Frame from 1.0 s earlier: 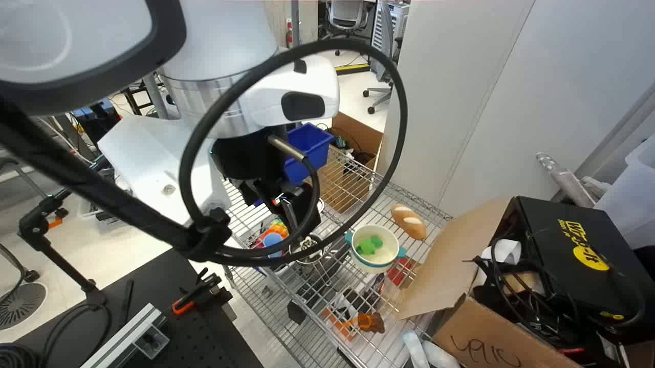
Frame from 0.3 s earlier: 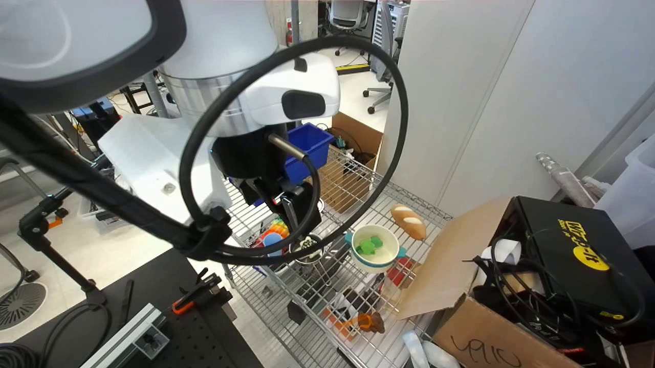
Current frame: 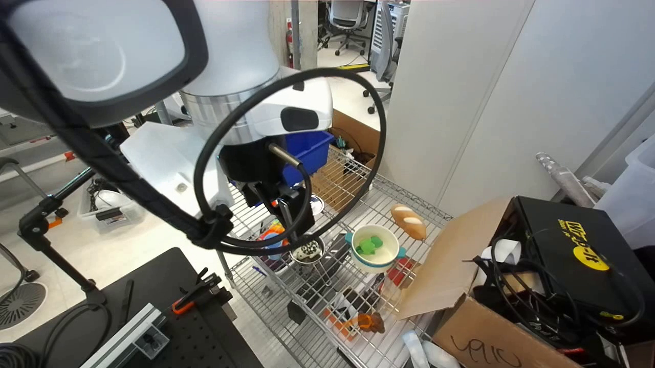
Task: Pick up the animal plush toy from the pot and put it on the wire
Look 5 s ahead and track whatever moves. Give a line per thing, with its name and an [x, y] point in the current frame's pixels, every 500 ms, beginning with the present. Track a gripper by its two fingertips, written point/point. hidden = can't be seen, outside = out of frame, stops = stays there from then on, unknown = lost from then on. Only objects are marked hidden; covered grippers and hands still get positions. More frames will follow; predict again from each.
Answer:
spotted animal plush toy: [307, 246] [307, 246] [307, 246] [307, 246] [307, 246] [307, 246] [307, 247] [307, 247] [308, 248] [308, 243] [308, 231]
gripper: [296, 237]/[257, 205] [301, 232]/[270, 204] [304, 224]/[277, 201] [309, 234]/[284, 213] [314, 244]/[292, 222] [315, 248]/[295, 227] [315, 251]/[299, 233] [313, 252]/[308, 246] [311, 254]/[311, 253] [311, 249]/[311, 249] [308, 234]/[308, 234]

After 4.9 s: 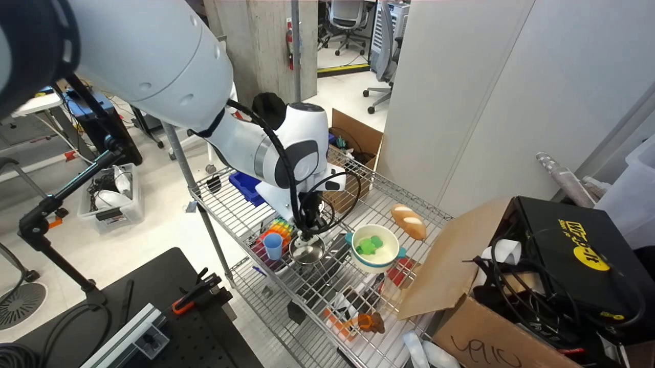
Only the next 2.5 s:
spotted animal plush toy: [306, 234] [319, 208] [329, 195] [335, 207] [339, 212] [338, 212]
gripper: [308, 237]/[307, 236] [320, 208]/[320, 208] [331, 192]/[331, 192] [337, 212]/[336, 211] [344, 213]/[336, 207] [345, 197]/[327, 184]

